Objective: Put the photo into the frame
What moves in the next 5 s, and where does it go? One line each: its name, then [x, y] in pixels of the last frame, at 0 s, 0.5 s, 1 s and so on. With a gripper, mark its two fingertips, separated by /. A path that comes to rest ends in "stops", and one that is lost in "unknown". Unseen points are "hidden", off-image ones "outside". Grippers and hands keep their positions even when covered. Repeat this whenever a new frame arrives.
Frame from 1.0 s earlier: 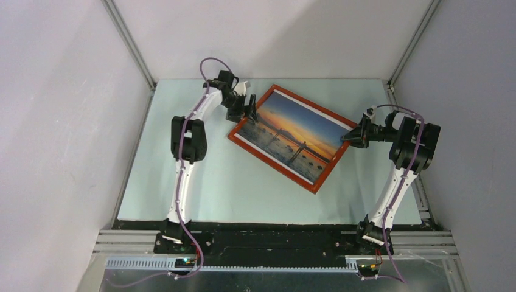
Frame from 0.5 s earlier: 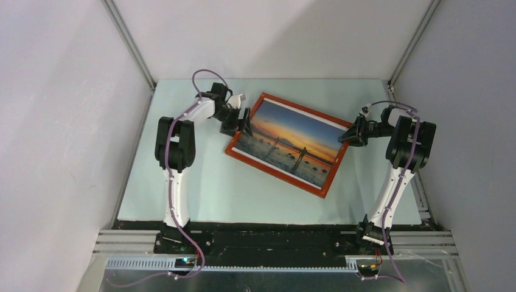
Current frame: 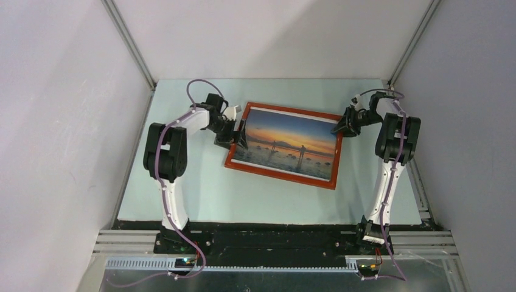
robot's left gripper: [232, 149]/[248, 149] [231, 155]/[246, 154] [231, 156]/[246, 156] [231, 157]/[246, 157] [231, 157]/[246, 157] [232, 158]/[247, 157] [233, 160]/[248, 159] [234, 162]/[248, 160] [231, 161]/[246, 159] [218, 155]/[235, 153] [204, 142]/[224, 142]
robot's right gripper: [332, 132]/[335, 136] [330, 125]/[336, 131] [331, 123]/[339, 130] [331, 123]/[341, 130] [337, 126]/[348, 131] [332, 132]/[343, 138] [330, 131]/[340, 137] [329, 129]/[339, 135] [330, 129]/[340, 134] [335, 126]/[348, 132] [341, 120]/[357, 126]

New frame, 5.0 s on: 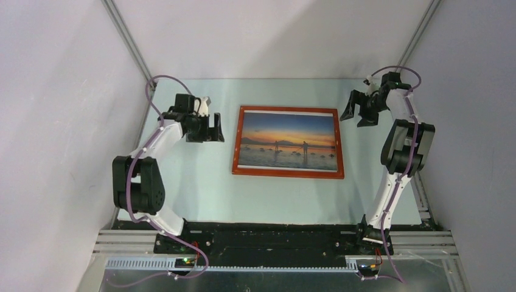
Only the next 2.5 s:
robot's left gripper: [203, 141]/[223, 140] [189, 125]/[211, 125] [177, 119]/[201, 119] [157, 117]/[184, 115] [158, 130]/[185, 127] [161, 134]/[187, 131]
robot's right gripper: [342, 120]/[357, 125] [354, 127]/[372, 133] [361, 125]/[383, 127] [364, 136]/[390, 136] [365, 152]/[393, 151] [361, 157]/[389, 155]

